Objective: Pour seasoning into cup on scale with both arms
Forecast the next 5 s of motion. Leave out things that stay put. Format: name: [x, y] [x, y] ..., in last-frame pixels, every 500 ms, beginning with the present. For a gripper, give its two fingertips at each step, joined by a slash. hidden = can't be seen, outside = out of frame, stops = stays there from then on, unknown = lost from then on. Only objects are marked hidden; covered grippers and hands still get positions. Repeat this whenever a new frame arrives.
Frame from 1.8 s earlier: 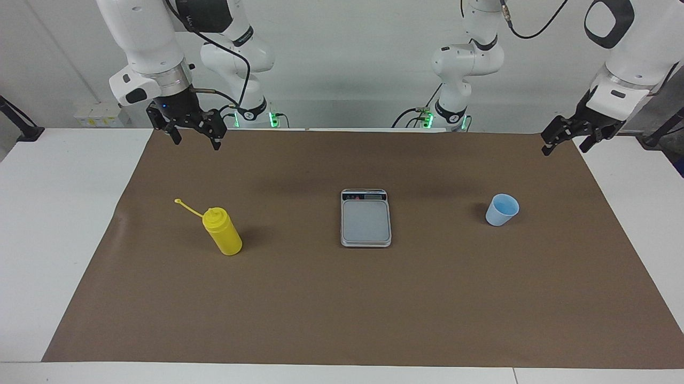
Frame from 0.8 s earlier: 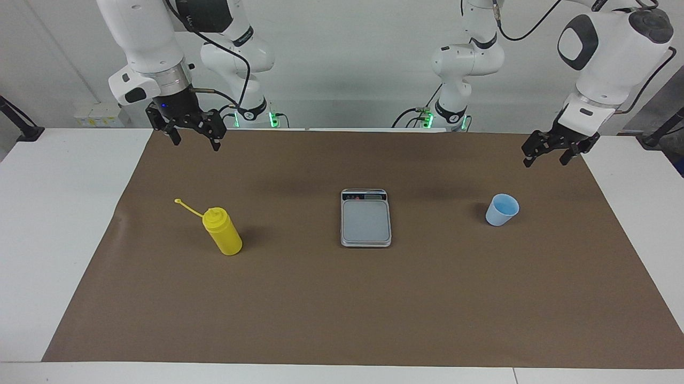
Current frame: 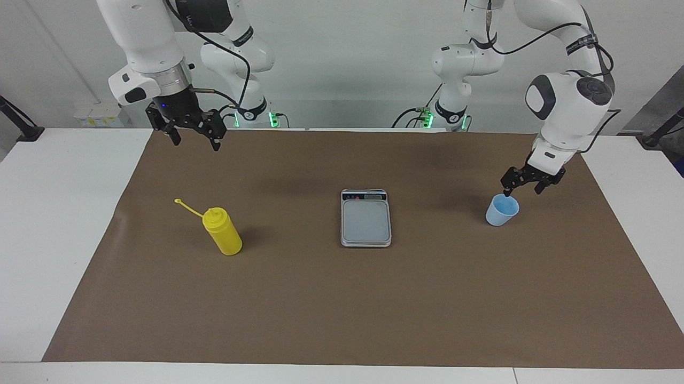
light blue cup: [502, 210] [502, 210] [502, 210] [502, 210] [502, 210] [502, 209] [502, 208] [498, 211] [485, 216] [444, 218] [410, 211]
robot's left gripper: [508, 193]/[537, 191] [512, 200]/[540, 196] [510, 200]/[537, 196] [507, 200]/[532, 197] [507, 203]/[522, 201] [509, 205]/[517, 203] [513, 205]/[514, 205] [514, 206]/[515, 205] [494, 212]/[496, 211] [450, 213]/[451, 212] [418, 204]/[419, 203]

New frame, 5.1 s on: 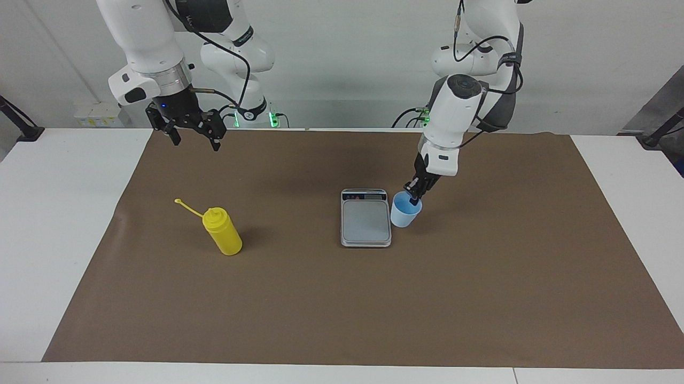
light blue cup: [405, 209] [387, 203] [375, 208] [370, 210] stops
robot's left gripper: [414, 203]/[415, 202] [395, 197]/[396, 196] [384, 202]/[386, 201] [379, 202]/[380, 202] [377, 205]/[379, 205] [374, 208]/[384, 202] [382, 206]/[392, 200] [400, 182]/[413, 176] [449, 167]/[462, 162] [521, 149]/[536, 146] [539, 161]/[557, 158]

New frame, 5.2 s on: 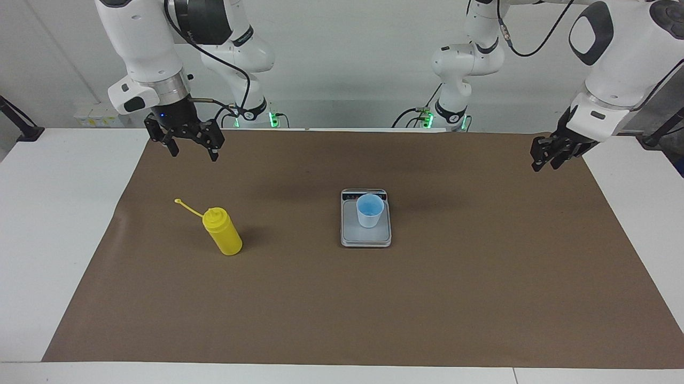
robot's left gripper: [537, 168]/[554, 166] [533, 173]/[552, 172] [527, 170]/[560, 167] [525, 169]/[559, 167] [525, 164]/[559, 161] [533, 163]/[569, 161] [537, 159]/[575, 157] stops
robot's right gripper: [177, 152]/[213, 157] [183, 179]/[219, 178] [186, 189]/[219, 187] [192, 205]/[222, 200] [199, 226]/[228, 215] [201, 235]/[231, 221] [206, 244]/[235, 228] [207, 245]/[236, 229] [214, 246]/[236, 233] [218, 246]/[235, 236] [222, 245]/[238, 236]

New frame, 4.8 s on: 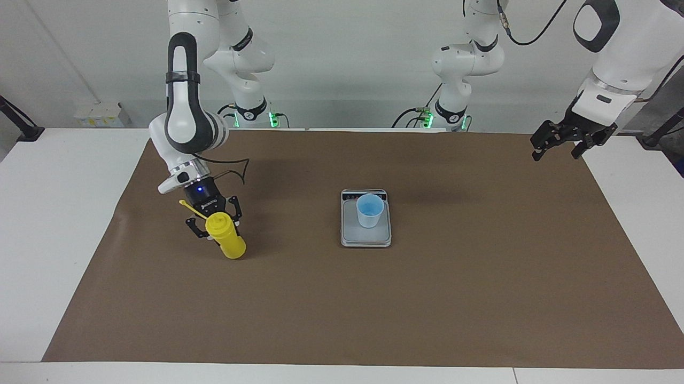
yellow squeeze bottle: [224, 235] [226, 234] [228, 233] [238, 231] [253, 228] [282, 216] [302, 205] [312, 200] [311, 201] [319, 200] [318, 198]
robot's right gripper: [221, 246]/[239, 237] [221, 245]/[238, 236] [224, 246]/[241, 237] [240, 244]/[257, 234] [252, 240]/[269, 230] [280, 227]/[294, 217] [305, 212]/[314, 203] [311, 210]/[316, 201] stops

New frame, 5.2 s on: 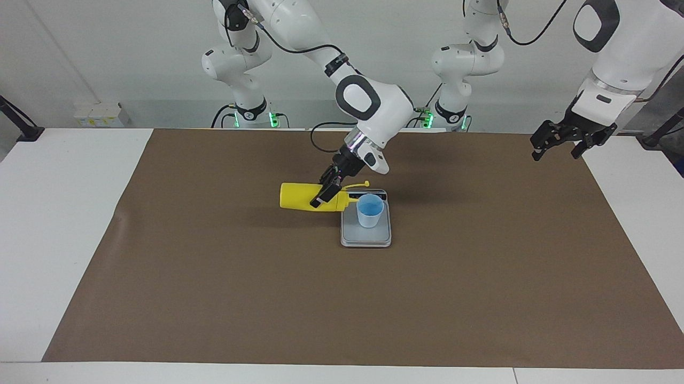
yellow squeeze bottle: [315, 197] [319, 195] [321, 195] [322, 201] [320, 203] [319, 204] [300, 211] [296, 212] [269, 225] [254, 228] [240, 228]
robot's right gripper: [310, 206]/[310, 198] [318, 203]/[318, 196] [318, 207]/[318, 200] [318, 210]/[318, 203] [320, 211]/[320, 204] [310, 215]/[315, 207] [292, 221]/[301, 213] [276, 234]/[288, 226] [258, 237]/[271, 230] [248, 239]/[262, 230] [236, 241]/[250, 231]

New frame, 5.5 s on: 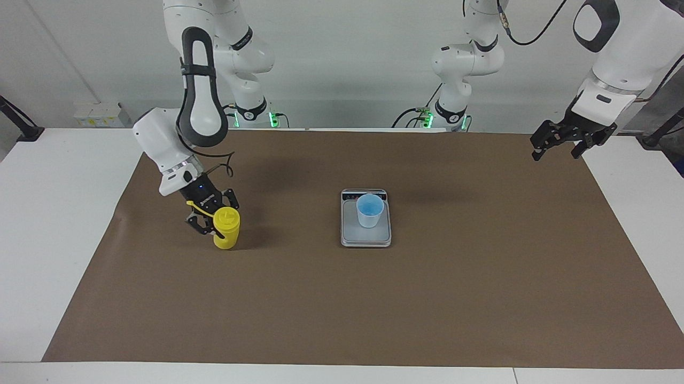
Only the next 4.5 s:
yellow squeeze bottle: [226, 227] [216, 223] [210, 224] stops
robot's right gripper: [225, 239]/[238, 228] [215, 234]/[227, 223] [198, 234]/[223, 214] [182, 229]/[206, 209] [160, 224]/[186, 205] [141, 218]/[171, 200] [141, 196]/[175, 187] [158, 174]/[195, 174] [158, 153]/[197, 158] [163, 143]/[200, 151]

